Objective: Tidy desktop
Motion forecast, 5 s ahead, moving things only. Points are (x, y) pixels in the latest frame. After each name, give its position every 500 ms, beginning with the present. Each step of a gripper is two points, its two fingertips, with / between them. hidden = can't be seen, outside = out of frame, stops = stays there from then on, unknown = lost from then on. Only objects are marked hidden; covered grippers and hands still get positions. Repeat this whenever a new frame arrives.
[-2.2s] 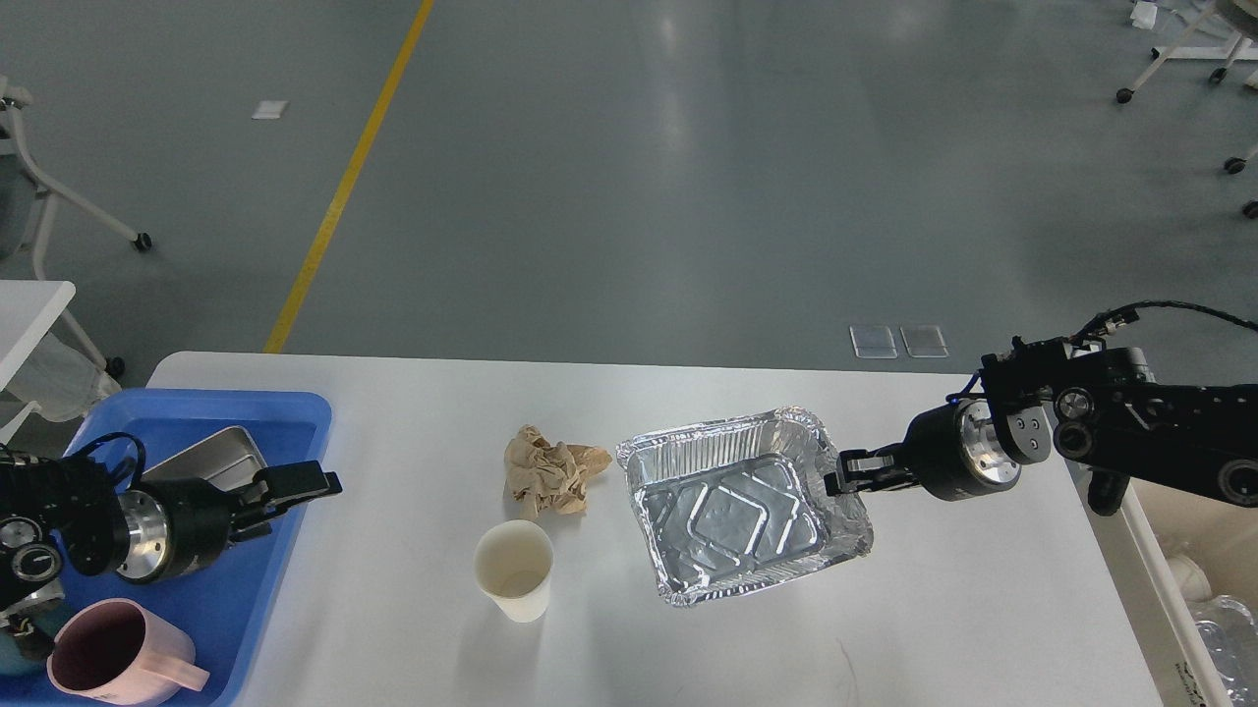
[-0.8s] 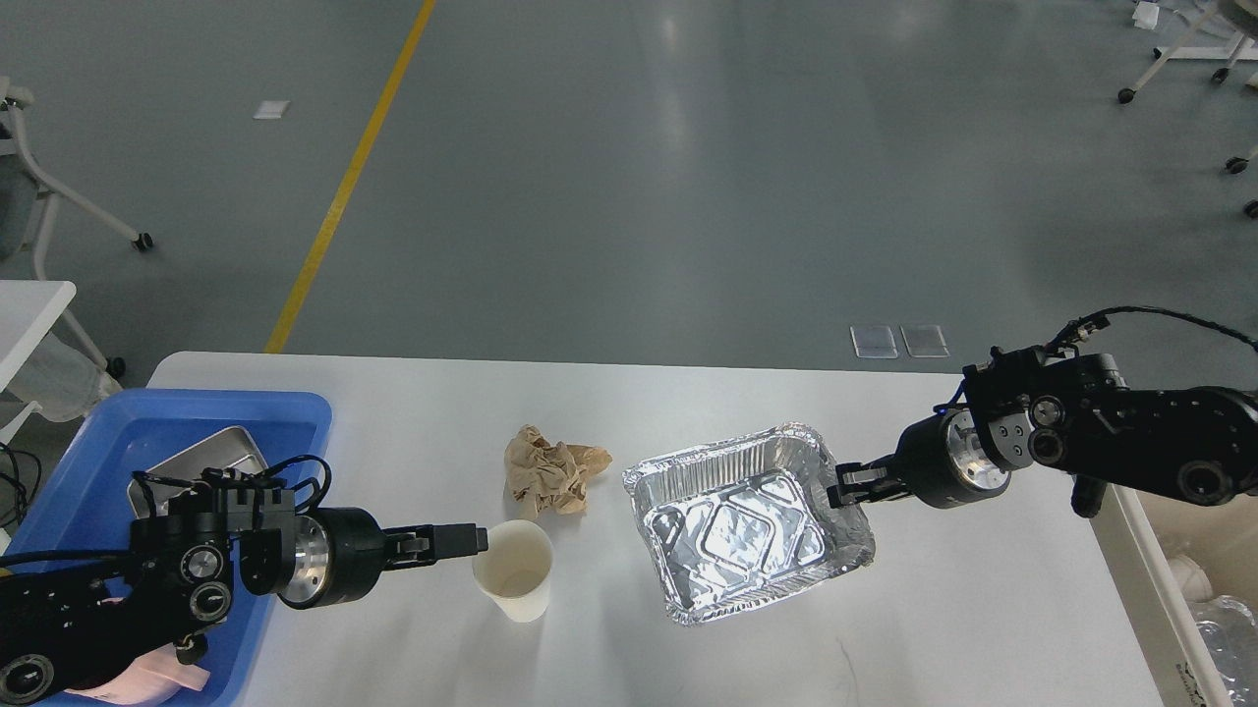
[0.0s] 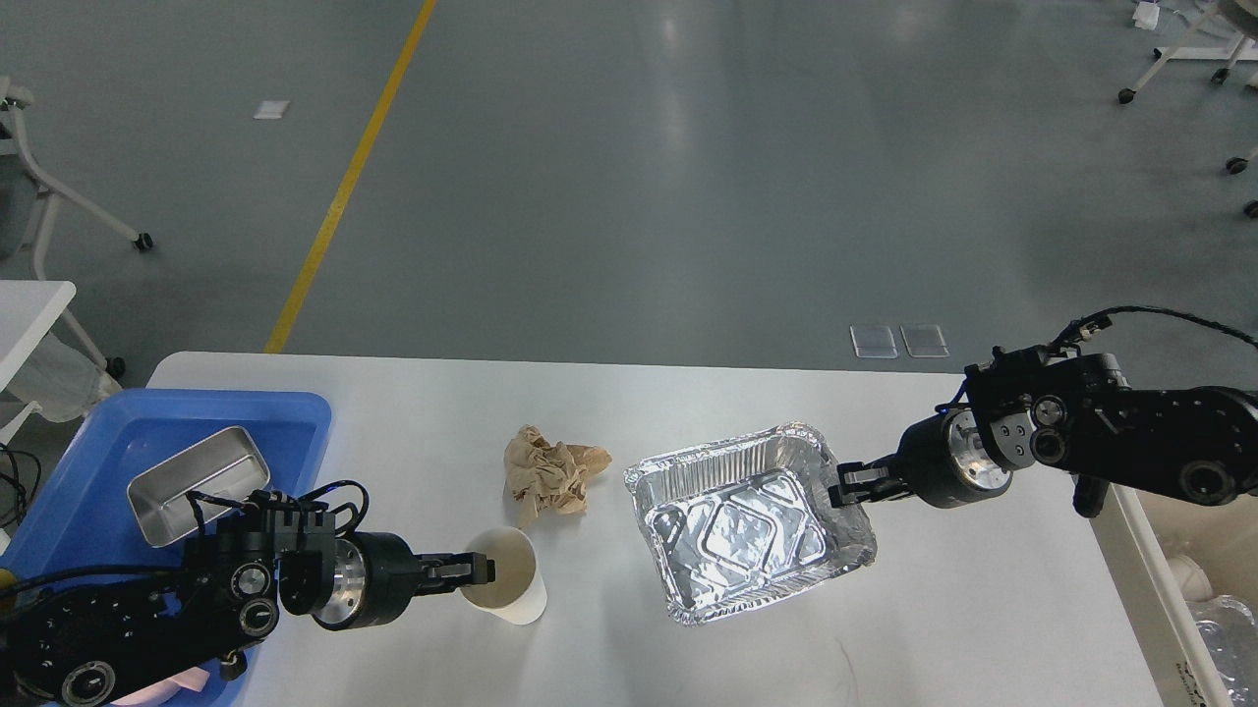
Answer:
white paper cup: (505, 575) (500, 568) (387, 447) (267, 294) (323, 238) (583, 288) (698, 379) (764, 426) (778, 435) (777, 427) (781, 445)
robot's left gripper: (486, 566)/(473, 568) (474, 561)/(474, 561) (364, 457)/(363, 457) (233, 299)/(231, 300) (289, 242)/(287, 243) (572, 286)/(570, 287) (691, 351)/(688, 351) (751, 412)/(748, 411) (774, 430)/(769, 428) (753, 399)/(749, 397) (761, 408)/(739, 398)

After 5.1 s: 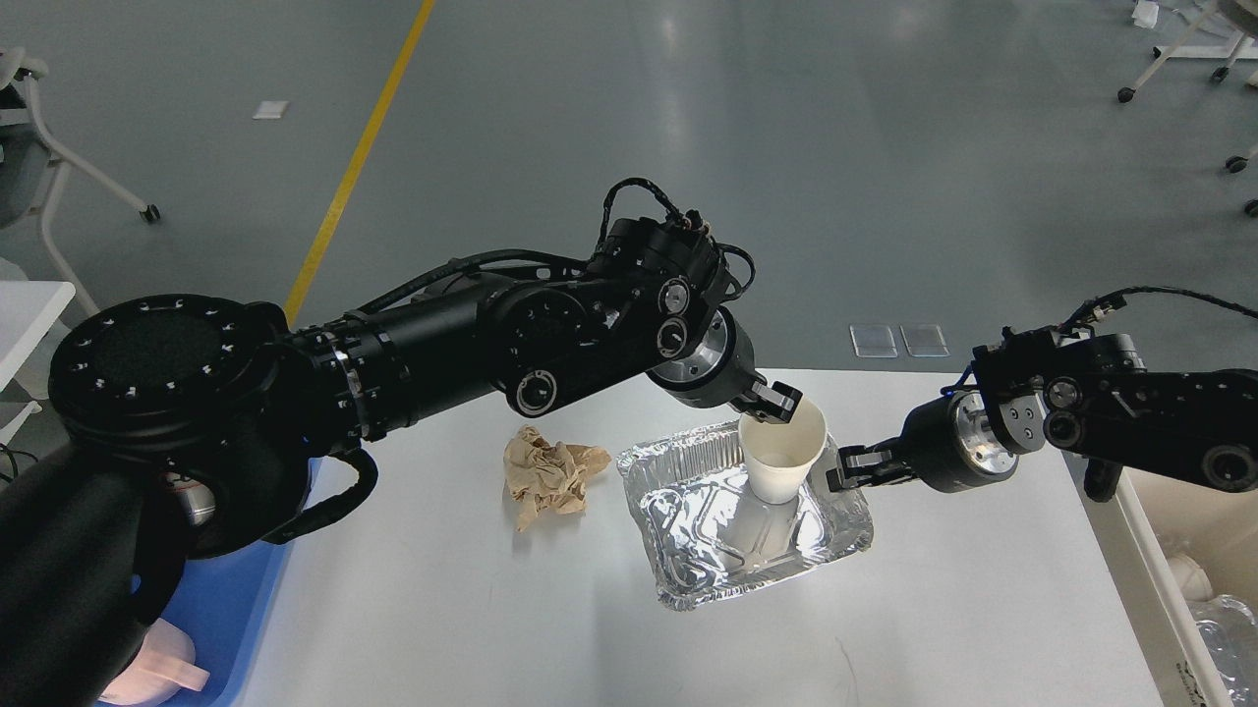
white paper cup: (782, 448) (790, 453) (789, 452) (784, 456) (772, 469) (767, 472) (763, 477) (758, 486) (753, 495) stops
robot's left gripper: (769, 407)/(739, 395) (821, 400)/(755, 376) (761, 276)/(694, 273) (558, 289)/(505, 306) (360, 266)/(320, 299) (211, 266)/(183, 309) (116, 297)/(88, 345) (264, 362)/(233, 403) (423, 398)/(381, 423) (529, 408)/(483, 427) (543, 455)/(499, 464)

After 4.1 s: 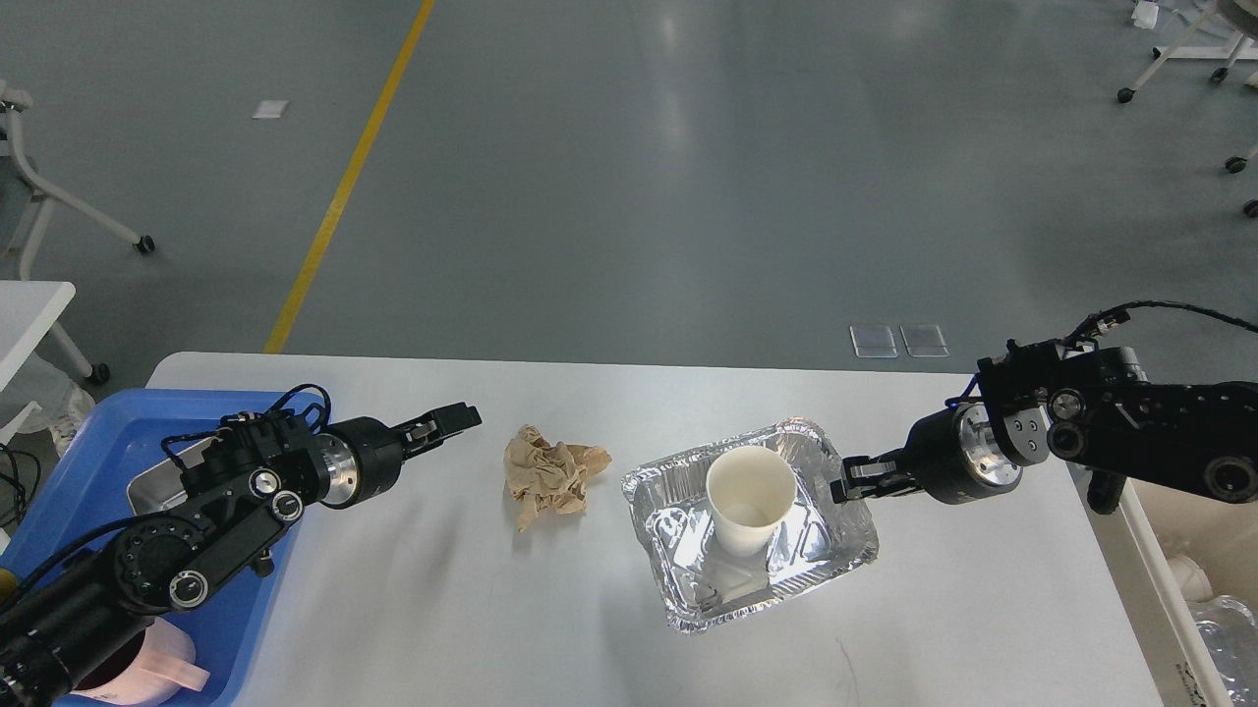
white paper cup: (751, 497) (752, 501) (754, 505) (755, 506) (757, 505) (746, 489) (725, 466) (724, 446) (745, 435) stops
crumpled brown paper: (552, 475) (551, 476) (549, 477) (546, 475) (541, 470) (469, 413) (375, 340) (297, 276) (345, 258) (536, 310) (631, 327)
aluminium foil tray: (749, 524) (752, 527) (755, 529) (757, 529) (758, 525) (742, 514) (713, 494) (693, 478) (687, 476) (691, 485) (689, 489)
robot's left gripper: (445, 404)/(402, 429) (541, 420)/(495, 436) (535, 457)/(496, 466) (527, 482)/(521, 483) (528, 489)/(528, 489) (423, 407)/(423, 407) (293, 311)/(293, 311) (259, 271)/(259, 271) (231, 228)/(231, 228) (494, 302)/(494, 302) (582, 302)/(582, 302)
robot's right gripper: (827, 490)/(827, 490) (828, 495)/(828, 495) (831, 495)/(831, 495) (833, 493)/(833, 493) (836, 491)/(836, 491) (829, 489)/(829, 489) (788, 486)/(788, 486) (771, 480)/(771, 480) (766, 486)/(766, 486) (768, 491)/(768, 491) (766, 498)/(766, 498)

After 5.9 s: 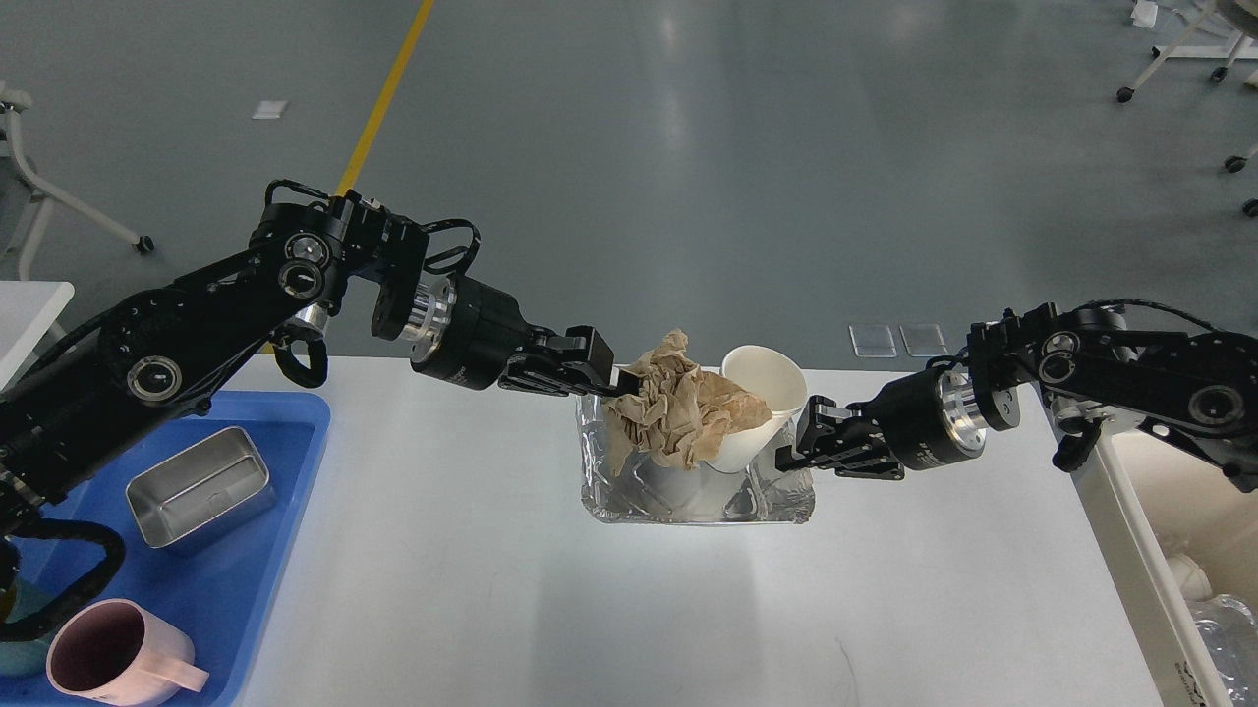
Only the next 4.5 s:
white paper cup: (755, 407) (740, 398) (799, 358) (979, 273) hidden hidden hidden hidden hidden hidden
crumpled brown paper: (684, 405) (661, 455) (708, 396) (870, 274) hidden hidden hidden hidden hidden hidden
aluminium foil tray: (694, 456) (690, 453) (736, 397) (895, 284) (1069, 363) (1208, 466) (1256, 568) (1256, 648) hidden hidden
robot's left gripper: (641, 381)/(634, 382) (654, 381)/(607, 393) (618, 196)/(580, 249) (449, 128)/(450, 200) (368, 124)/(392, 202) (323, 149)/(368, 223) (315, 173)/(377, 235) (312, 170)/(381, 229) (303, 161)/(375, 218) (328, 162)/(401, 221)
robot's right gripper: (770, 462)/(770, 462) (770, 455)/(770, 455) (816, 415)/(816, 415) (968, 331)/(968, 331) (1188, 389)/(1188, 389) outside outside outside (1215, 270)/(1174, 343) (959, 177)/(905, 242)

